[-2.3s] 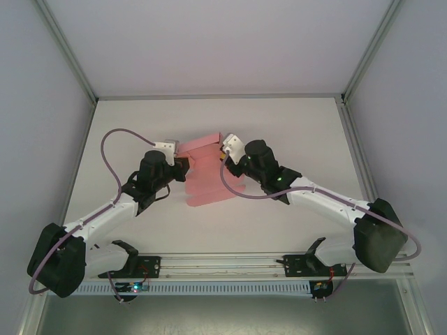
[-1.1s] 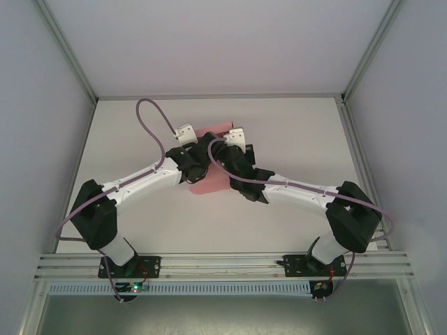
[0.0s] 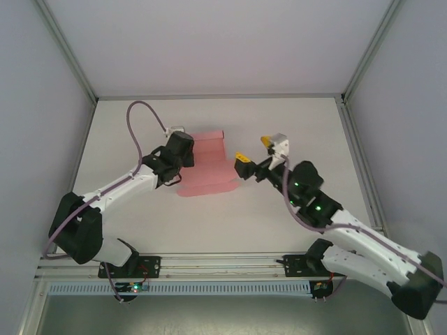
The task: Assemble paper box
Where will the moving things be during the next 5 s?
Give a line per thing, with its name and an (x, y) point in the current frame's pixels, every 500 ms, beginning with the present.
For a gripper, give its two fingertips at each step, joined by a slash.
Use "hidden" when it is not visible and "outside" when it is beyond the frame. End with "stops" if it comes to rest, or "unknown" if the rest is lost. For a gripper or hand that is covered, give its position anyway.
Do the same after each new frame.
pink paper box: (206, 164) (207, 176) (208, 189) (214, 189) (214, 189) (214, 189) (214, 191) (214, 192) (211, 186) (209, 183) (209, 183)
robot's left gripper: (183, 149)/(184, 149) (205, 163)/(205, 164) (216, 178)/(216, 179) (224, 172)/(223, 178) (232, 150)/(233, 168) (139, 126)/(164, 126) (187, 172)/(192, 171) (204, 173)/(207, 173) (217, 160)/(221, 160) (184, 128)/(207, 129) (121, 163)/(147, 153)
robot's right gripper: (237, 152)/(260, 138) (274, 164)/(298, 159) (278, 167)/(302, 166) (280, 169)/(304, 168) (277, 171)/(301, 170) (265, 177)/(278, 177) (242, 186)/(246, 185) (233, 183)/(236, 183) (238, 189)/(244, 189) (245, 179)/(265, 169) (220, 159)/(217, 133)

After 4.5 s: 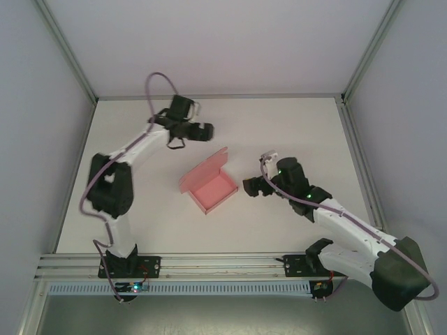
pink paper box: (209, 183) (209, 183) (212, 184) (219, 184) (219, 184) (220, 184) (221, 184) (221, 177) (223, 160) (226, 154) (225, 160)
robot's left gripper: (186, 128)/(209, 130) (121, 162)/(147, 153) (140, 157)/(164, 153) (171, 155)/(191, 165) (178, 160)/(193, 176) (185, 165)/(194, 176) (194, 168)/(198, 173) (201, 166)/(201, 167) (202, 139)/(203, 139) (209, 135)/(210, 135) (210, 145)/(211, 145)
robot's right gripper: (245, 179)/(265, 170) (221, 159)/(218, 133) (216, 165)/(214, 162) (224, 165)/(223, 162) (238, 175)/(239, 159) (240, 173)/(242, 166) (242, 171)/(242, 170) (242, 167)/(242, 167) (240, 146)/(240, 146) (243, 145)/(243, 145) (243, 154)/(243, 154)

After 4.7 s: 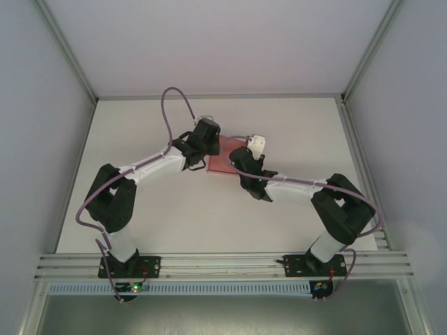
pink paper box: (226, 156) (224, 163) (221, 170) (219, 175) (217, 175) (217, 172) (220, 171) (222, 174) (224, 177) stops
robot's left gripper: (210, 139)/(211, 139) (207, 149)/(208, 149) (205, 156)/(208, 156) (177, 165)/(199, 166) (165, 152)/(188, 144) (188, 159)/(207, 153) (191, 165)/(208, 160) (194, 167)/(209, 165) (200, 170)/(214, 168) (195, 168)/(215, 166) (205, 171)/(211, 169)
robot's right gripper: (244, 147)/(244, 147) (241, 161)/(241, 161) (241, 167)/(241, 167) (240, 169)/(240, 169) (237, 169)/(238, 169) (236, 170)/(237, 170) (216, 187)/(238, 175) (239, 165)/(264, 162) (237, 175)/(257, 176) (233, 172)/(251, 174) (234, 172)/(251, 175)

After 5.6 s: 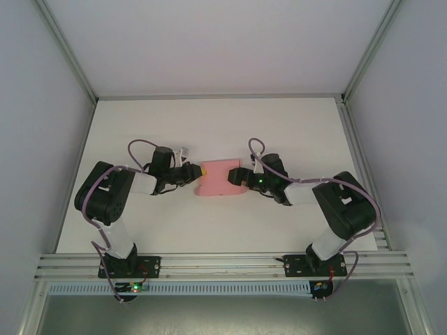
pink paper box: (221, 177) (219, 175) (230, 169) (242, 162) (236, 168) (229, 174) (223, 181) (223, 184) stops
robot's left gripper: (203, 172)/(204, 171) (201, 170)/(203, 169) (201, 147)/(221, 160) (217, 159)/(231, 183) (222, 164)/(230, 180) (223, 169)/(227, 179) (208, 176)/(210, 186) (210, 182)/(211, 191) (209, 184)/(210, 194) (210, 182)/(211, 191) (209, 181)/(210, 190)
robot's right gripper: (227, 175)/(240, 179) (224, 171)/(230, 174) (235, 159)/(240, 163) (250, 159)/(252, 167) (247, 166)/(250, 175) (249, 159)/(254, 173) (274, 147)/(294, 148) (236, 182)/(247, 167) (243, 182)/(247, 175) (244, 183)/(246, 181) (242, 178)/(242, 178)

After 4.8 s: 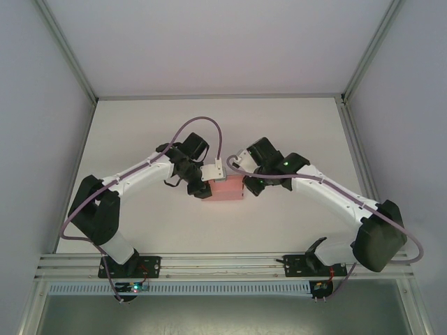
pink paper box: (223, 188) (218, 184) (218, 183) stops
robot's left gripper: (210, 183)/(211, 192) (206, 180)/(209, 189) (206, 179)/(209, 188) (208, 174)/(212, 186) (201, 153)/(216, 173) (185, 165)/(198, 174) (193, 172)/(196, 175) (196, 172)/(197, 172) stops
robot's right gripper: (245, 181)/(245, 181) (236, 175)/(236, 175) stops

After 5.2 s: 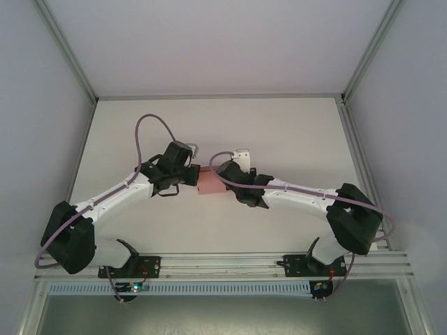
pink paper box: (217, 180) (218, 181) (216, 183) (215, 184) (215, 184) (214, 185) (214, 187) (215, 188) (216, 191) (218, 193) (220, 192)
robot's left gripper: (197, 172)/(197, 172) (197, 175)/(197, 175) (195, 181)/(200, 182) (177, 177)/(200, 171) (184, 179)/(200, 165) (191, 177)/(200, 168) (196, 172)/(200, 168) (192, 179)/(196, 177) (196, 180)/(201, 179) (197, 181)/(202, 180) (200, 181)/(203, 181)
robot's right gripper: (236, 172)/(236, 172) (236, 172)/(236, 172) (237, 177)/(237, 177) (236, 177)/(236, 177) (235, 177)/(235, 177) (234, 178)/(234, 178) (228, 181)/(235, 180) (229, 184)/(240, 183) (226, 183)/(243, 181) (232, 187)/(245, 188) (237, 185)/(241, 186)

